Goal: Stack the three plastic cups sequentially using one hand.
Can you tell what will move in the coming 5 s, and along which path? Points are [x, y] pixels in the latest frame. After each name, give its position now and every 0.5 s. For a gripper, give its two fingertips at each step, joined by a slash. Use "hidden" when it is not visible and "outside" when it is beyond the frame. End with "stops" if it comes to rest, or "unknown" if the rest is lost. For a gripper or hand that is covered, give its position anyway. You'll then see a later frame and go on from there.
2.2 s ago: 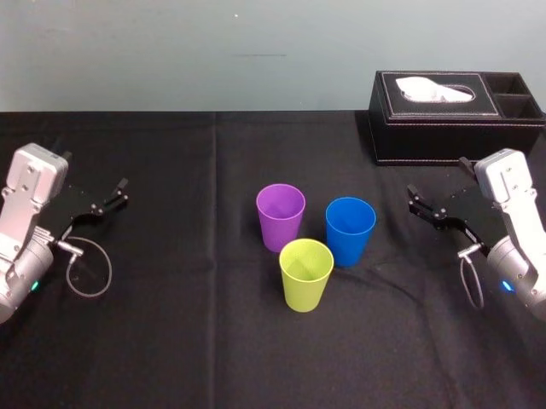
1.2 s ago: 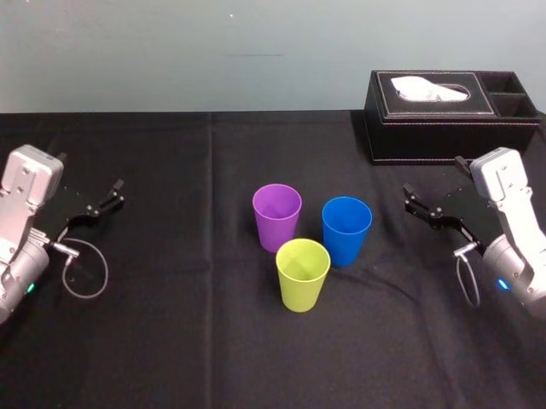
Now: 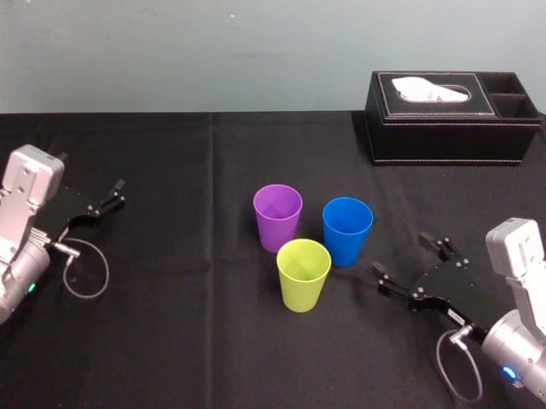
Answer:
blue plastic cup: [350, 231] [350, 231] [350, 231] [350, 231] [350, 231] [350, 231] [353, 217] [358, 199] [363, 181] [334, 153] [303, 154]
robot's right gripper: [376, 265]/[420, 239] [354, 257]/[396, 232] [341, 250]/[382, 225] [333, 241]/[375, 217] [325, 235]/[366, 211] [318, 229]/[359, 206] [320, 228]/[356, 207] [323, 226]/[353, 208] [336, 186]/[368, 167] [308, 136]/[339, 115] [269, 153]/[299, 131]

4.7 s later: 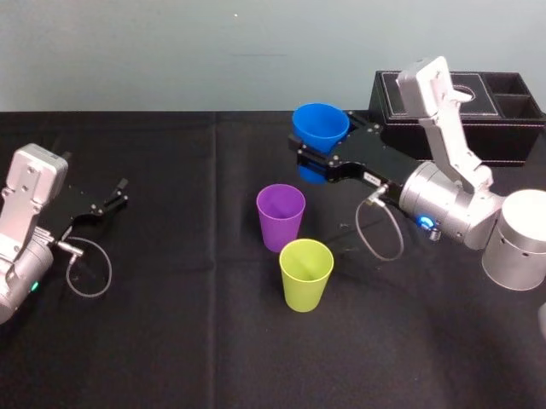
blue plastic cup: [319, 141] [292, 162] [286, 175] [284, 179] [282, 183] [281, 197] [281, 213] stops
robot's right gripper: [290, 138]/[320, 117] [263, 161]/[292, 139] [257, 174]/[286, 151] [255, 179]/[283, 156] [255, 183]/[283, 161] [254, 184]/[282, 162] [250, 188]/[287, 158] [256, 179]/[294, 149] [313, 187]/[353, 158] [371, 256]/[408, 223] [345, 296]/[376, 256]

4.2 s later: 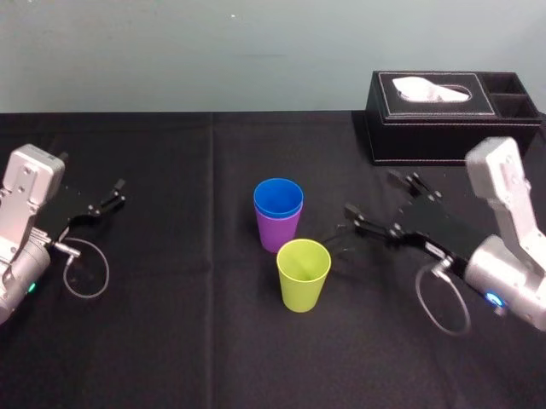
lime green plastic cup: [305, 273] [305, 273] [305, 273] [305, 273] [306, 273] [306, 272] [304, 273] [305, 271] [310, 240] [316, 209] [306, 188]
robot's right gripper: [348, 207]/[388, 178] [365, 281]/[399, 244] [332, 299]/[363, 259] [306, 299]/[337, 259] [288, 288]/[320, 250] [281, 280]/[313, 243] [277, 280]/[310, 243] [279, 279]/[308, 245] [283, 266]/[307, 237] [291, 219]/[317, 190] [277, 175]/[303, 147]

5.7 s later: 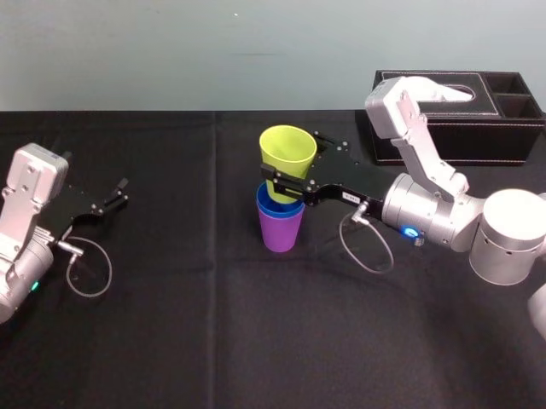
lime green plastic cup: [287, 163] [284, 169] [281, 176] [280, 184] [280, 194] [281, 204] stops
robot's right gripper: [261, 167]/[286, 141] [257, 176]/[282, 150] [256, 183]/[280, 157] [256, 183]/[282, 154] [253, 187]/[286, 151] [289, 165]/[328, 134] [358, 168]/[406, 153] [362, 181]/[410, 168] stops

